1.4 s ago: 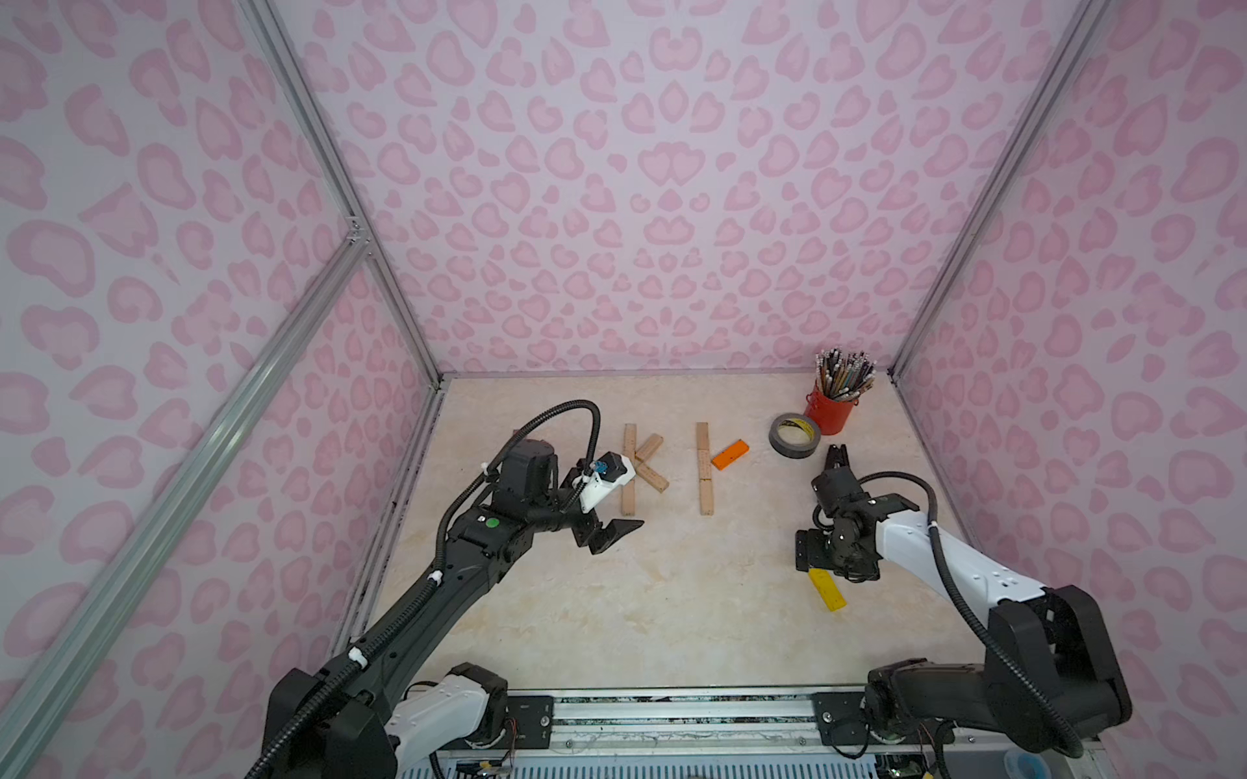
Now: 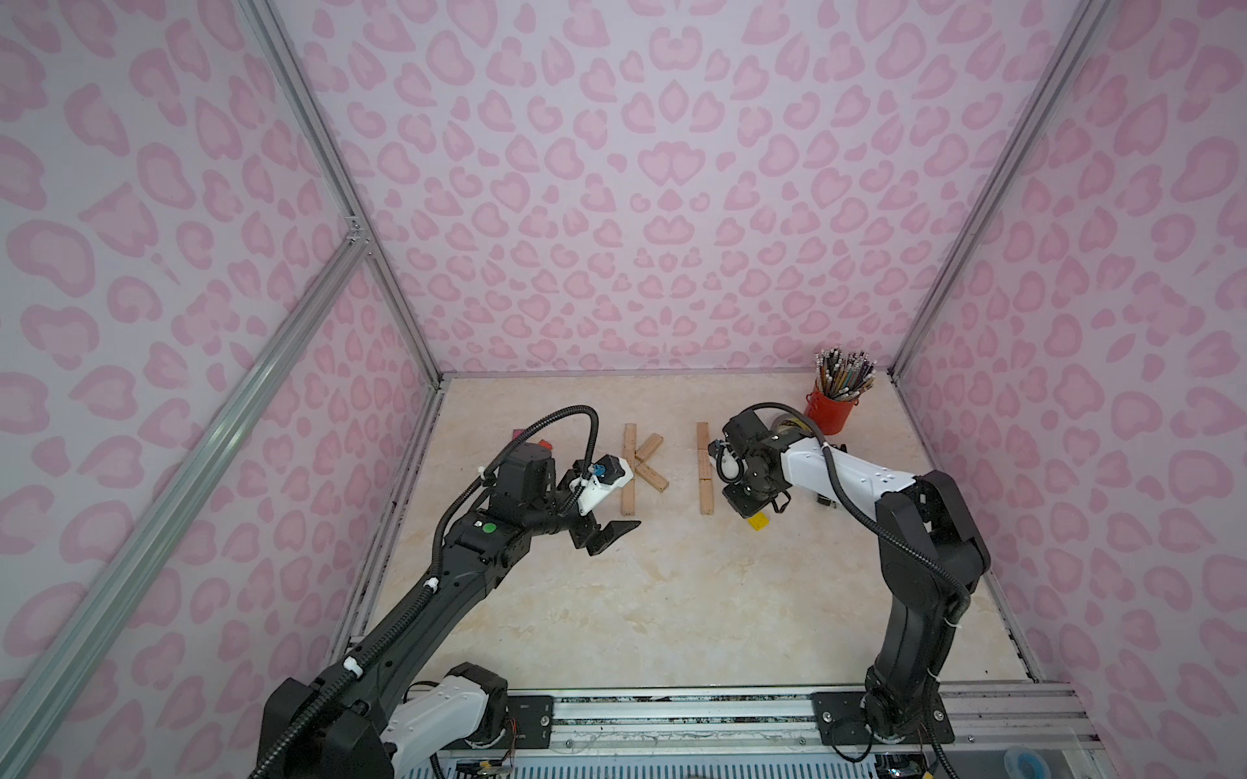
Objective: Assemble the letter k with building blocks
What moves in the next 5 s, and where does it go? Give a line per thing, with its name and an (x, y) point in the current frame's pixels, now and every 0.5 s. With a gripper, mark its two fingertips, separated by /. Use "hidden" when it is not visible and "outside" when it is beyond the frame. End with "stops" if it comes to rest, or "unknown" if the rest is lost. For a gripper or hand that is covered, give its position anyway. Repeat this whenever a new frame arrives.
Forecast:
yellow block: (750, 512) (744, 507) (737, 502) (735, 498) (735, 497) stops
robot's left gripper: (616, 479)/(634, 523) (614, 479)/(633, 522) (614, 479)/(633, 522) (614, 479)/(633, 522) (614, 479)/(632, 521) (614, 479)/(632, 521) (613, 479)/(632, 521) (613, 479)/(631, 521) (596, 462)/(625, 496) (495, 479)/(541, 478) (468, 496)/(515, 490)
robot's right gripper: (737, 508)/(747, 501) (728, 503)/(737, 495) (739, 501)/(755, 491) (733, 507)/(747, 498) (731, 502)/(741, 496) (729, 497)/(739, 491) (727, 495)/(737, 490) (726, 495)/(737, 488) (763, 477)/(784, 471) (837, 495)/(884, 505) (825, 486)/(875, 492)

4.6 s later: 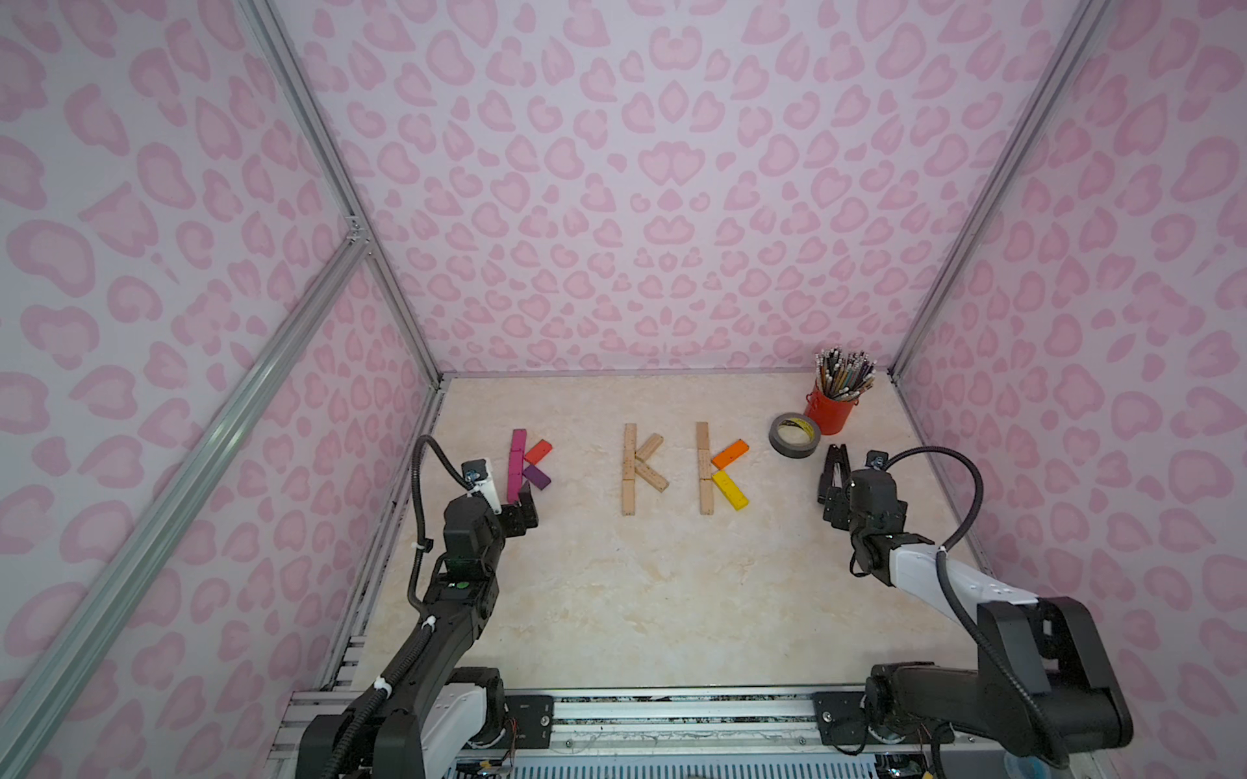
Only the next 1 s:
robot's right gripper: (837, 495)/(884, 505) (826, 480)/(870, 485) (823, 476)/(868, 480)

